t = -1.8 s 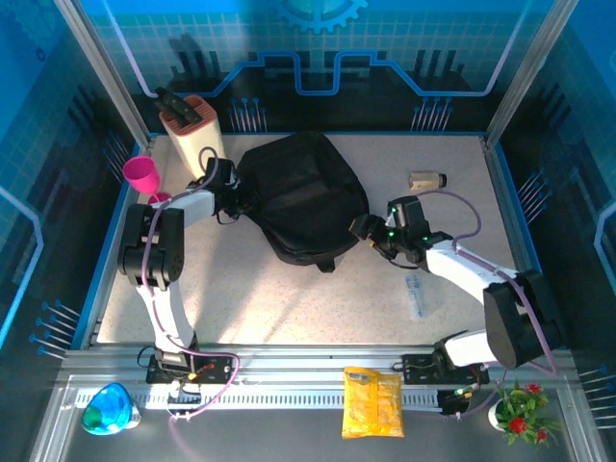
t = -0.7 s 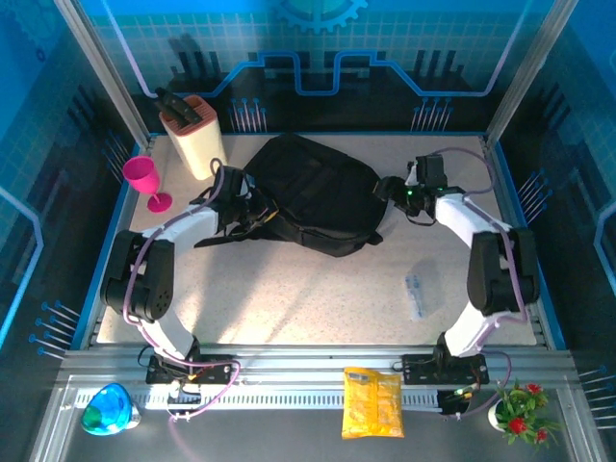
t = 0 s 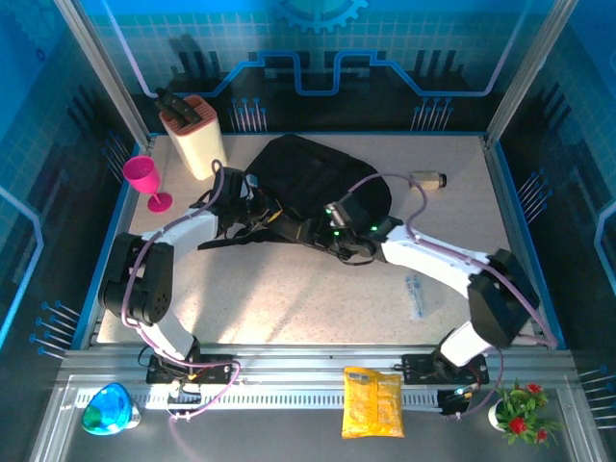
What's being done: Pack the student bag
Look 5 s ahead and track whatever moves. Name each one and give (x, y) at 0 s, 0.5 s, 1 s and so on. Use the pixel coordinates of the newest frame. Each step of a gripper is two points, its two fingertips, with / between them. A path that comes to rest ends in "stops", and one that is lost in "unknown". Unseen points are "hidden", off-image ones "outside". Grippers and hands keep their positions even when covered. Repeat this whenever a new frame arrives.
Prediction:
robot's left gripper: (281, 210)/(281, 210) (283, 213)/(283, 213) (284, 213)/(284, 213) (284, 213)/(284, 213) (284, 213)/(284, 213) (287, 215)/(287, 214) (286, 216)/(287, 215) (286, 215)/(286, 215) (286, 212)/(286, 211) (284, 207)/(285, 207) (275, 198)/(275, 198)
robot's right gripper: (305, 236)/(327, 246) (293, 223)/(314, 237) (312, 236)/(324, 242) (303, 226)/(317, 229) (309, 231)/(314, 232) (325, 237)/(325, 237) (341, 243)/(341, 243) (360, 243)/(361, 243) (346, 241)/(347, 241) (312, 236)/(313, 236) (332, 236)/(332, 236)

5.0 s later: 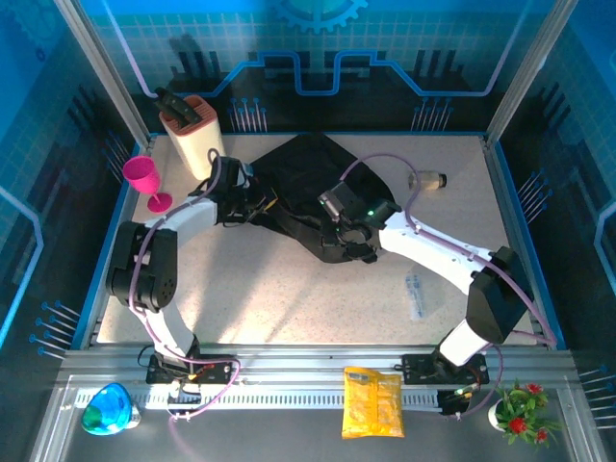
black backpack: (320, 195) (318, 194) (314, 194) (312, 194) (311, 194) (310, 194) (311, 193) (305, 193) (301, 196) (298, 200) (297, 201)
robot's left gripper: (275, 198)/(275, 198) (273, 198)/(276, 195) (272, 228)/(280, 216) (289, 224)/(290, 221) (285, 220)/(285, 220) (281, 214)/(281, 214) (279, 210)/(279, 210) (260, 213)/(269, 204) (249, 245)/(259, 225) (267, 248)/(271, 238) (268, 248)/(269, 247)
robot's right gripper: (331, 236)/(332, 236) (330, 235)/(331, 235) (302, 232)/(302, 232) (300, 232)/(301, 232) (308, 234)/(309, 234) (316, 240)/(316, 240) (341, 244)/(341, 244) (320, 234)/(321, 234) (280, 243)/(281, 243) (277, 252)/(277, 252) (321, 257)/(322, 257)

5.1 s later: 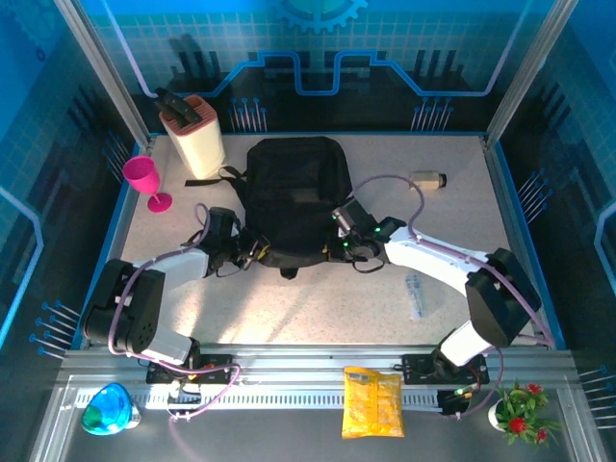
black backpack: (296, 201) (306, 198) (315, 195) (315, 196) (314, 196) (311, 197) (307, 206) (305, 218) (306, 219) (306, 225) (305, 232)
robot's left gripper: (267, 246)/(268, 245) (275, 217)/(277, 215) (243, 228)/(256, 212) (270, 238)/(273, 234) (270, 239)/(271, 238) (272, 242)/(273, 241) (275, 264)/(277, 262) (251, 243)/(272, 235) (280, 240)/(299, 235) (284, 268)/(302, 264) (296, 222)/(317, 222)
robot's right gripper: (332, 253)/(332, 253) (340, 234)/(340, 234) (296, 244)/(296, 244) (296, 249)/(296, 249) (341, 244)/(341, 244) (347, 225)/(348, 224) (356, 234)/(357, 234) (351, 220)/(375, 220) (340, 215)/(361, 220) (341, 235)/(360, 240) (349, 223)/(368, 228)

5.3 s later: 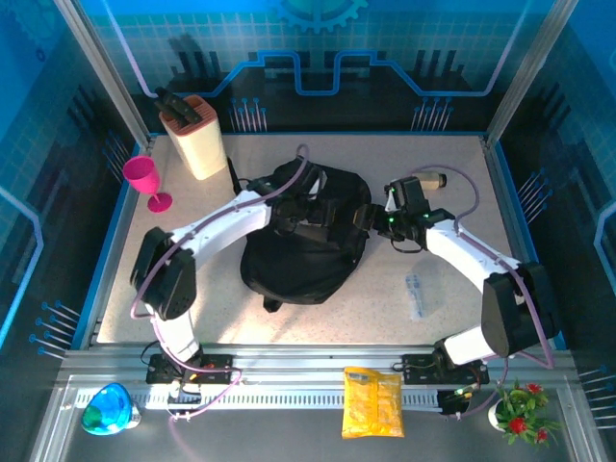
small clear plastic case: (415, 296) (415, 296) (415, 296) (415, 296) (415, 296) (415, 296) (415, 296) (415, 296) (411, 291) (407, 274) (405, 264)
robot's left gripper: (312, 215)/(328, 217) (325, 219)/(339, 225) (328, 222)/(333, 225) (327, 221)/(327, 222) (324, 221)/(325, 221) (274, 212)/(275, 212) (238, 210)/(265, 207) (229, 206)/(263, 200) (230, 208)/(264, 202) (230, 208)/(264, 203) (243, 217)/(274, 212)
robot's right gripper: (359, 220)/(379, 227) (362, 223)/(381, 232) (362, 225)/(380, 233) (362, 225)/(380, 233) (359, 235)/(375, 241) (364, 227)/(378, 231) (365, 214)/(389, 218) (400, 274)/(432, 280) (402, 289)/(422, 294) (398, 260)/(413, 263) (398, 273)/(416, 277)

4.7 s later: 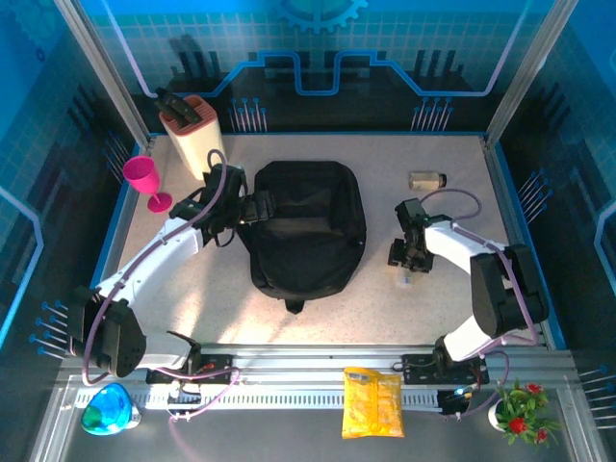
black backpack: (306, 229) (307, 229) (318, 225) (323, 223) stops
small clear plastic case: (405, 266) (405, 263) (397, 241) (367, 218) (337, 219) (331, 217) (328, 202) (329, 194) (334, 203) (337, 214) (339, 226)
robot's left gripper: (232, 209)/(266, 203) (246, 243)/(276, 238) (282, 266)/(308, 260) (279, 244)/(306, 233) (314, 213)/(329, 204) (323, 209)/(326, 207) (317, 192)/(318, 189) (316, 185)/(318, 180) (299, 202)/(311, 193) (304, 216)/(312, 213) (317, 232)/(321, 231)
robot's right gripper: (397, 263)/(415, 267) (400, 273)/(414, 276) (395, 251)/(408, 254) (364, 226)/(376, 227) (332, 233)/(342, 232) (325, 232)/(339, 230) (332, 200)/(341, 212) (332, 196)/(334, 201) (349, 206)/(351, 210) (358, 214)/(361, 217) (340, 220)/(344, 223)

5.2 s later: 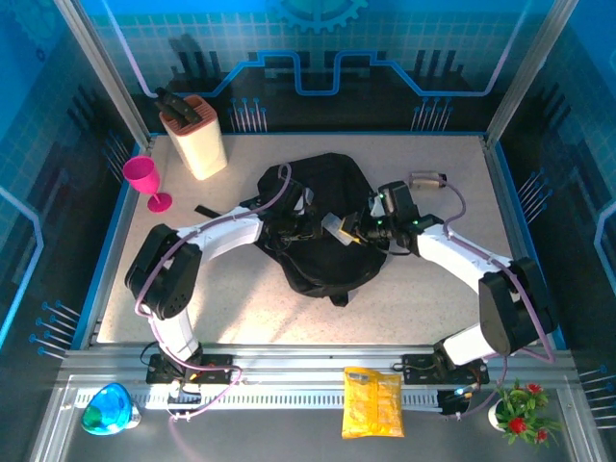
robot's left gripper: (314, 233)/(319, 232) (312, 213)/(323, 215) (310, 217)/(322, 227) (313, 214)/(317, 217) (307, 203)/(317, 209) (274, 203)/(297, 206) (268, 208)/(294, 208) (260, 219)/(287, 215) (236, 230)/(264, 219) (231, 235)/(259, 222) (231, 236)/(259, 222)
robot's right gripper: (342, 229)/(346, 232) (348, 239)/(351, 243) (348, 239)/(352, 242) (347, 235)/(350, 239) (335, 216)/(338, 220) (342, 217)/(353, 229) (334, 220)/(336, 223) (326, 211)/(332, 214) (297, 207)/(314, 204) (289, 219)/(305, 216) (295, 220)/(299, 220)

